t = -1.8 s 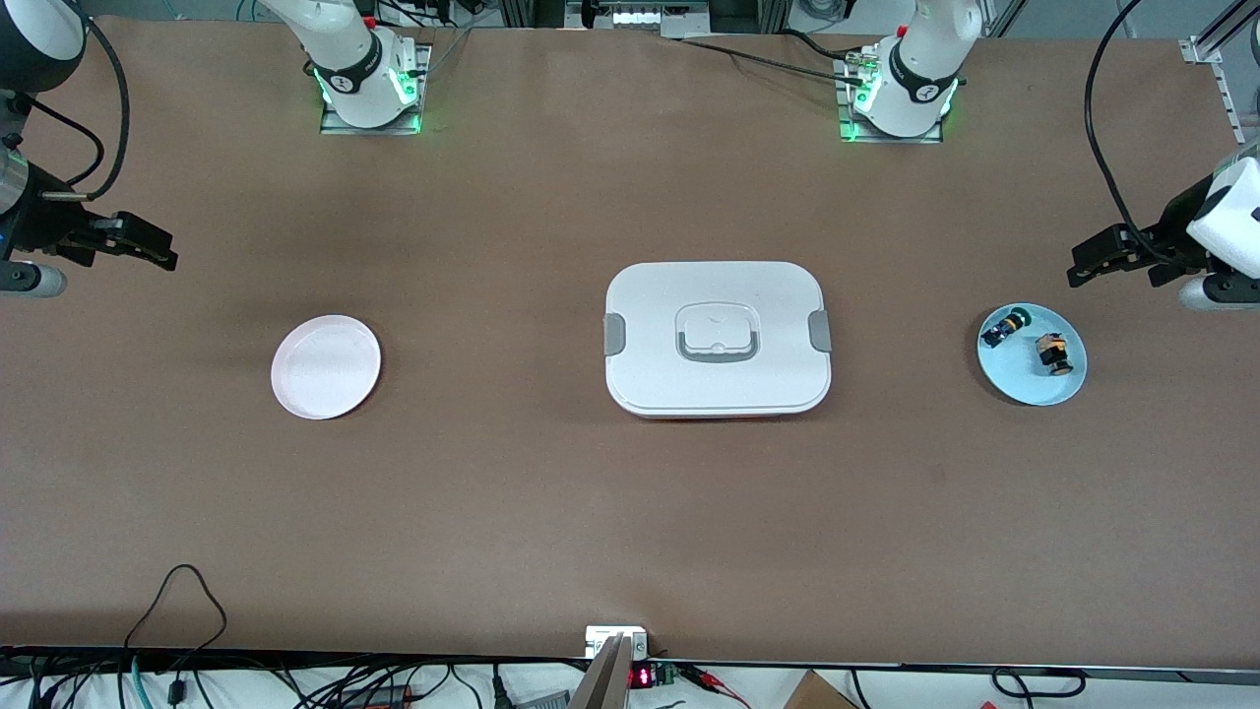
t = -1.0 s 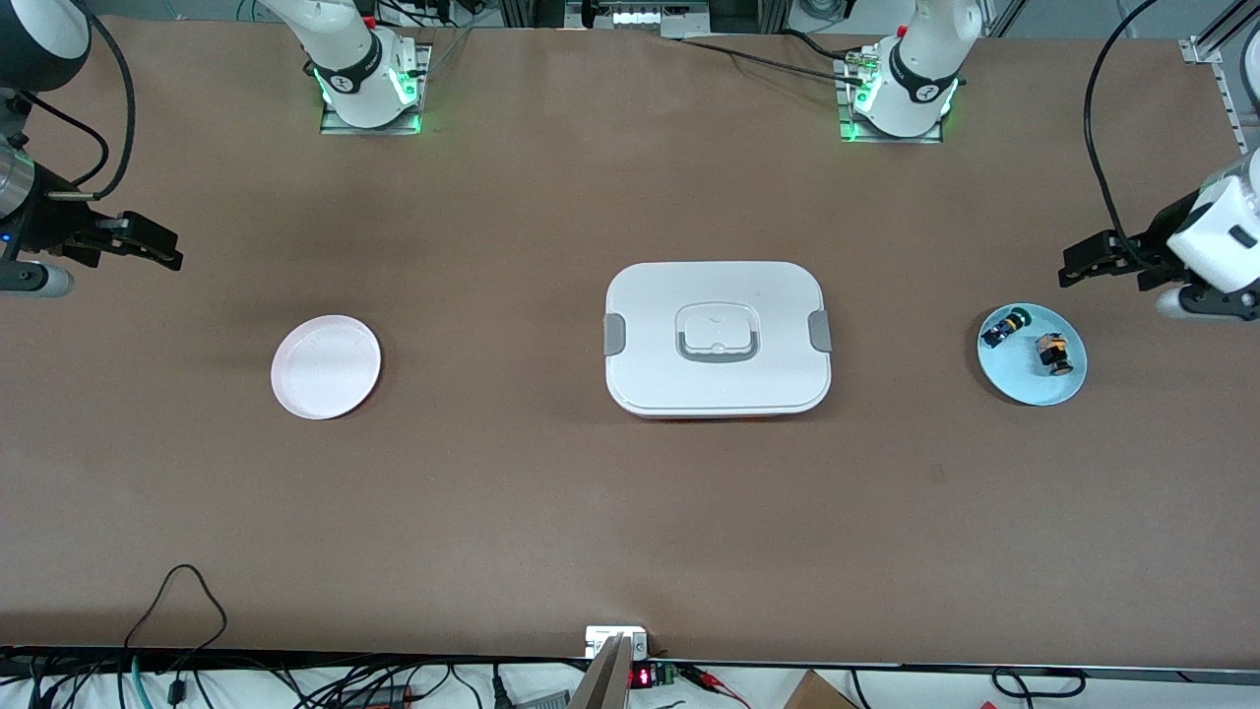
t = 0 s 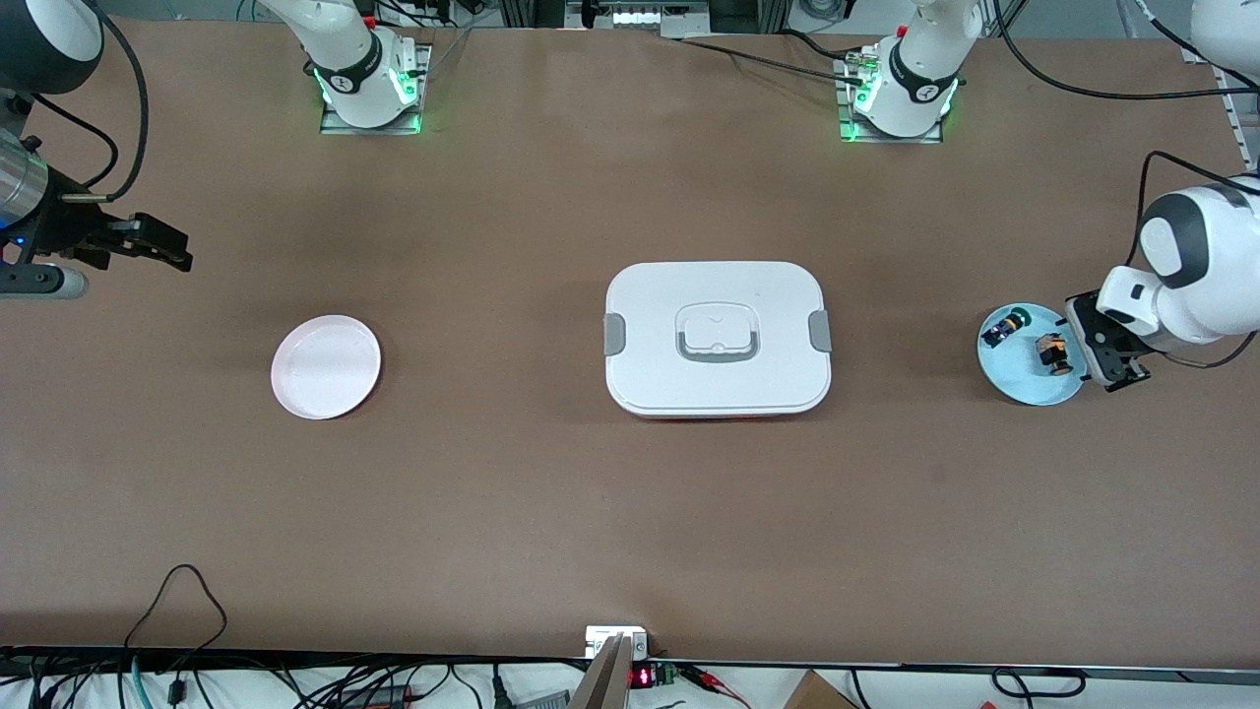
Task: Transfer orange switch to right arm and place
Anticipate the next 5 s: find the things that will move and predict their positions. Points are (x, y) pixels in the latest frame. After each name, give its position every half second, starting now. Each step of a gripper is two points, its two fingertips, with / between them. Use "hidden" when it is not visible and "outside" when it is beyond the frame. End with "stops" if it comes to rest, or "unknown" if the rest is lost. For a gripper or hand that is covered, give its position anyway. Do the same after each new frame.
orange and black switch: (1055, 354) (1055, 354) (1055, 354) (1055, 354) (1054, 354) (992, 361) (916, 367) (790, 329) (663, 291) (591, 270) (576, 274)
robot's left gripper: (1061, 326)/(1084, 377) (1050, 327)/(1063, 376) (1045, 330)/(1055, 378) (1044, 333)/(1054, 378) (1043, 340)/(1051, 376) (1012, 350)/(1022, 388) (898, 349)/(910, 392) (756, 313)/(763, 364) (637, 260)/(642, 320) (577, 239)/(582, 301) (561, 242)/(566, 304)
robot's right gripper: (110, 263)/(185, 265) (112, 264)/(187, 267) (162, 271)/(228, 269) (259, 292)/(304, 283) (354, 313)/(373, 289) (425, 322)/(416, 301) (488, 314)/(477, 293) (537, 305)/(526, 285) (542, 311)/(529, 294) (572, 307)/(559, 294) (585, 296)/(575, 284)

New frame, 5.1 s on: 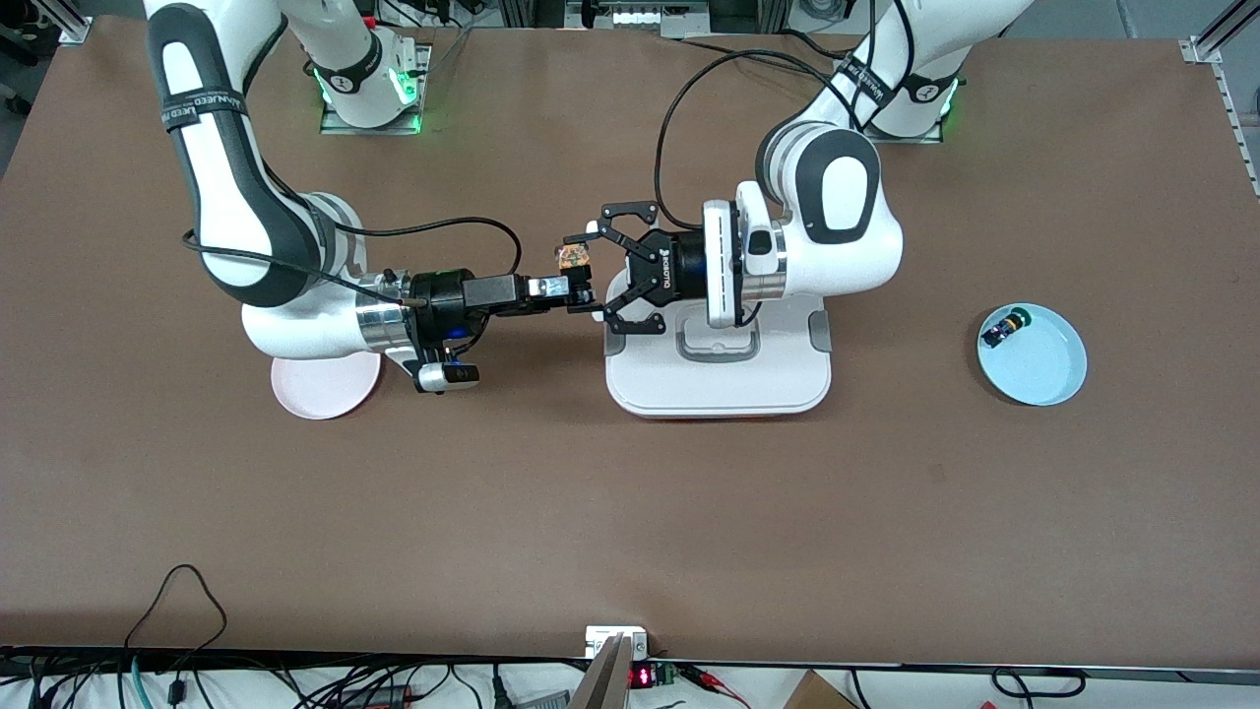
orange and black switch: (575, 276) (575, 278) (575, 277) (575, 276) (570, 278) (542, 288) (475, 301) (401, 317) (330, 353) hidden hidden
robot's left gripper: (561, 243)/(566, 304) (561, 245)/(566, 306) (561, 245)/(566, 307) (560, 244)/(566, 307) (614, 276)/(628, 358) (878, 409)/(921, 484) (1053, 398)/(1112, 461) (1103, 357)/(1169, 402) (1116, 282)/(1196, 302) (1112, 274)/(1188, 274) (1111, 277)/(1187, 275)
robot's right gripper: (584, 293)/(573, 285) (584, 288)/(575, 287) (591, 287)/(587, 286) (591, 287)/(587, 285) (589, 290)/(586, 286) (559, 303)/(558, 298) (481, 311)/(489, 300) (399, 325)/(410, 308) (322, 365)/(331, 342) (311, 379)/(315, 358) (327, 376)/(331, 356)

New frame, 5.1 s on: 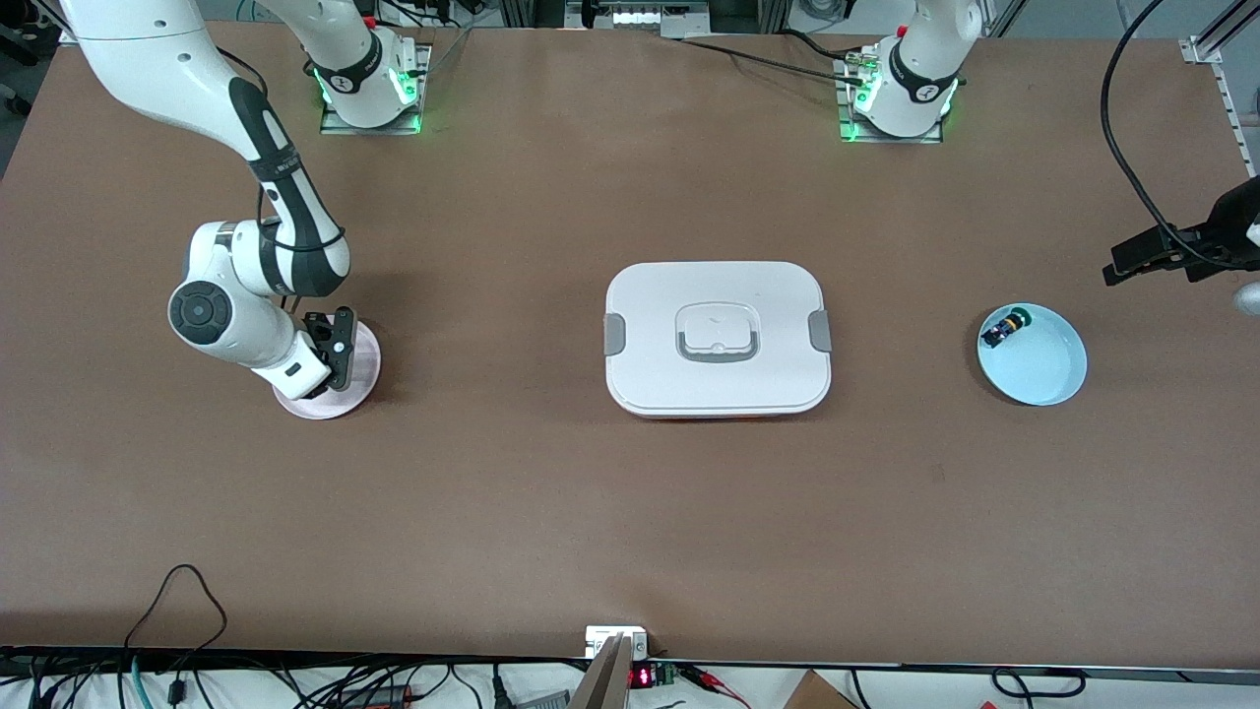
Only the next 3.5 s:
robot's right gripper: (331, 377)/(334, 357) (328, 397)/(335, 349) (293, 383)/(325, 332) (252, 314)/(309, 291) (150, 279)/(219, 275) (74, 263)/(152, 271) (92, 241)/(168, 247) (92, 240)/(168, 244)

